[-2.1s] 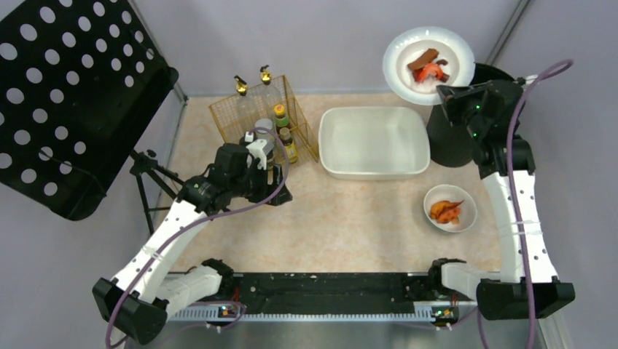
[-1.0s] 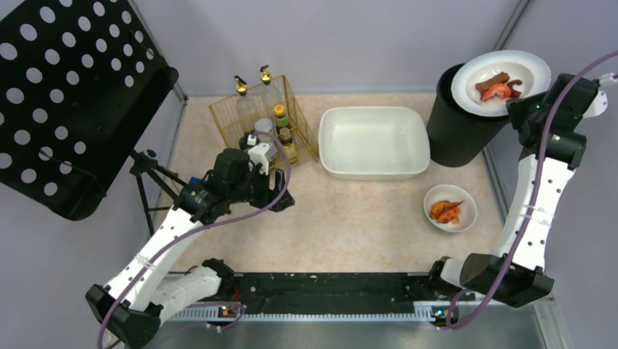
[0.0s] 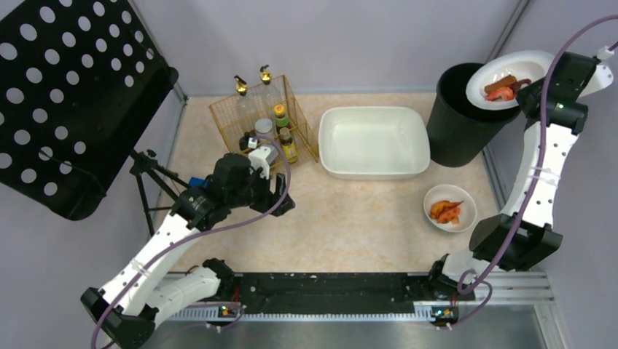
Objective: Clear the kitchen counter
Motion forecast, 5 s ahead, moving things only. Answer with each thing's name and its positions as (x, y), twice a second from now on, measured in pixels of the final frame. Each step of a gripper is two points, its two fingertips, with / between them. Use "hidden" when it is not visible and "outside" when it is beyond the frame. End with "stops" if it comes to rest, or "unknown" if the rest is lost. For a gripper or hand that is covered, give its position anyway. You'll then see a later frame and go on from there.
white plate: (512, 81) (495, 75) (489, 68) (491, 57) (495, 33) (448, 33) (357, 105) (365, 138) (363, 140) (355, 137) (356, 141)
brown meat strip: (500, 84) (485, 84) (458, 94) hidden hidden hidden hidden hidden hidden hidden hidden
red shrimp: (500, 94) (485, 89) (479, 69) hidden hidden hidden hidden hidden hidden hidden hidden
dark curled food scrap: (519, 87) (501, 83) hidden hidden hidden hidden hidden hidden hidden hidden hidden
robot's right gripper: (524, 96)/(526, 98) (511, 87)/(513, 88) (500, 70)/(502, 70) (495, 59)/(497, 59) (507, 43)/(510, 43) (471, 39)/(473, 40) (375, 110)/(377, 110) (379, 143)/(381, 144) (379, 149)/(380, 150) (369, 148)/(371, 150) (370, 146)/(380, 155)

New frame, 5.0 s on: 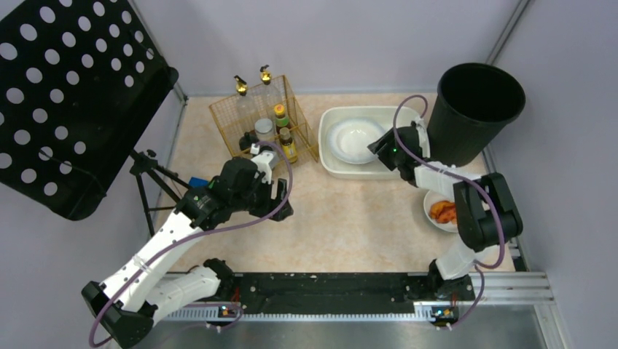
pale green bowl with white interior: (450, 208) (450, 208) (450, 208) (450, 208) (450, 208) (447, 208) (439, 209) (438, 202) (440, 172) (445, 112) (466, 65)
orange food pieces: (445, 212) (445, 212) (445, 212) (445, 212) (445, 212) (442, 212) (433, 213) (433, 207) (433, 177) (436, 116) (457, 72)
robot's left gripper: (272, 206)/(292, 211) (274, 204)/(294, 210) (284, 205)/(302, 212) (286, 210)/(303, 218) stops
robot's right gripper: (370, 147)/(379, 156) (393, 135)/(408, 145) (435, 173)/(453, 186) (440, 217)/(455, 236) (443, 224)/(453, 244) (445, 228)/(447, 235) (446, 228)/(447, 230) (454, 223)/(455, 225) (458, 191)/(459, 192) (463, 129)/(465, 131) (483, 85)/(485, 87)

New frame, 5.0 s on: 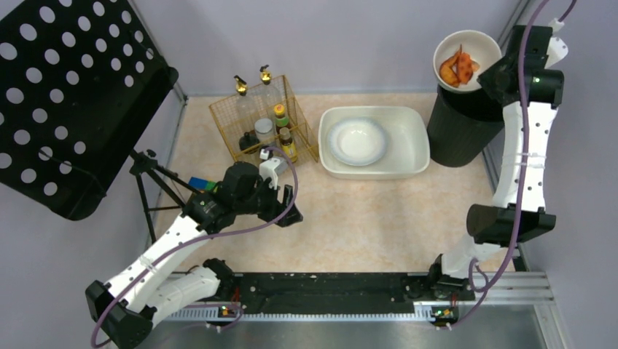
pale green bowl with white interior: (467, 62) (492, 66) (492, 75) (479, 72) (483, 71) (481, 70) (479, 72) (480, 75) (499, 32) (409, 50) (372, 109)
orange food pieces: (459, 68) (488, 73) (494, 83) hidden hidden hidden hidden hidden hidden hidden hidden
robot's right gripper: (485, 83)/(487, 85) (515, 84)/(517, 85) (524, 90)/(526, 91) (509, 76)/(511, 76) (500, 73)/(501, 73) (491, 64)/(493, 64) (484, 64)/(485, 63) (488, 60)/(489, 59) (513, 26)/(515, 27) (440, 42)/(443, 42) (396, 107)/(398, 107)

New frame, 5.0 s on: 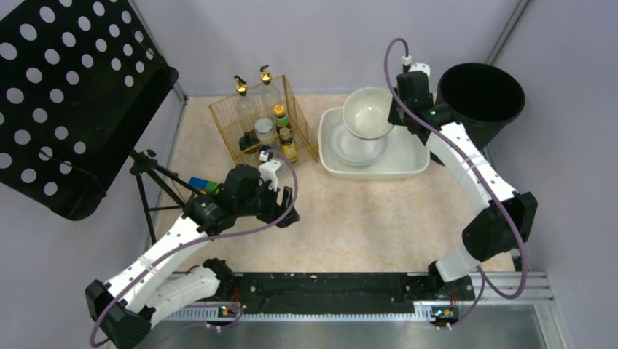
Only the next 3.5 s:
pale green bowl with white interior: (370, 114) (361, 135) stops
robot's left gripper: (281, 210)/(299, 217) (278, 207)/(297, 215) (275, 205)/(298, 215) (275, 205)/(298, 215) (274, 205)/(297, 214) (274, 205)/(297, 214) (274, 201)/(298, 209) (270, 179)/(296, 186)
robot's right gripper: (394, 113)/(396, 113) (378, 138)/(380, 138) (376, 137)/(377, 138) (377, 141)/(378, 142) (377, 141)/(380, 142) (362, 126)/(386, 135) (363, 119)/(390, 126) (351, 151)/(379, 149)

